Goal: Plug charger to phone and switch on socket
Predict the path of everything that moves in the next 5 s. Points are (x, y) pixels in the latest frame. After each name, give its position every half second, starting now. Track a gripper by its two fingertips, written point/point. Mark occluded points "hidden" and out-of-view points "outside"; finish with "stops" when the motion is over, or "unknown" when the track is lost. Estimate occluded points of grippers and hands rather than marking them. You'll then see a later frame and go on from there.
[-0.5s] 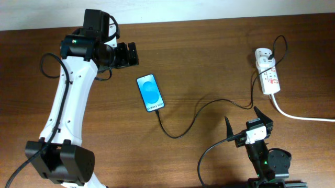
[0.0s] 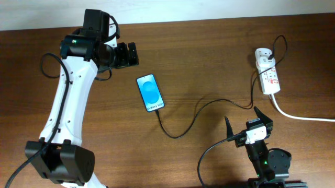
robot's left gripper: (111, 65)/(136, 59) (108, 64)/(134, 58) (84, 52)/(116, 48) (87, 96)/(115, 93) (94, 118)/(119, 116) (90, 121)/(117, 120) stops

